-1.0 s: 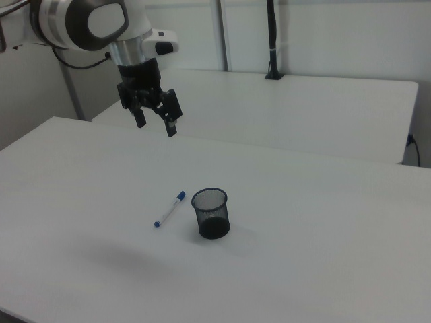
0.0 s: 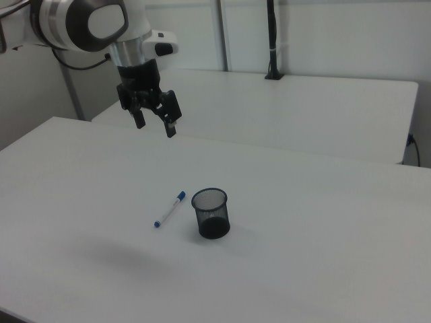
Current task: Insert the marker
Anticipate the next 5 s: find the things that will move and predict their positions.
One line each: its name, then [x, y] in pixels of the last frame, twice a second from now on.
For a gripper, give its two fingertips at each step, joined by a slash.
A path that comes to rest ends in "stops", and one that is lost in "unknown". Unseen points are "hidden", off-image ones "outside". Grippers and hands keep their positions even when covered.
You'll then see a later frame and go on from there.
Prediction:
white marker with blue cap: [170, 209] [170, 209] [170, 209] [170, 209] [171, 201] [172, 186] [179, 174] [197, 168] [208, 170] [212, 179] [216, 189]
gripper: [172, 135]/[144, 127] [167, 153]/[139, 150] [181, 172]/[155, 171] [188, 189]/[167, 185] [186, 202]/[173, 199] [182, 200]/[178, 199] [188, 146]/[184, 145] [204, 145]/[199, 144] [221, 156]/[216, 155] [225, 163]/[221, 162] [229, 168]/[220, 166]

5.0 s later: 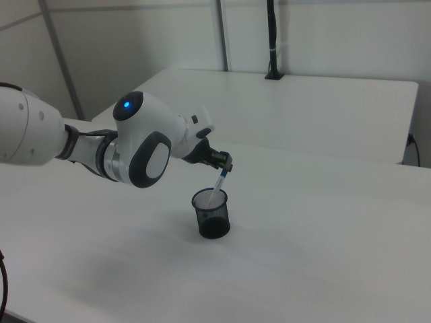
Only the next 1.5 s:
white marker with blue cap: [216, 190] [215, 196] [213, 201] [212, 207]
gripper: [230, 168]/[220, 166] [238, 162]/[216, 158] [218, 154]/[191, 147] [182, 138]/[153, 131]

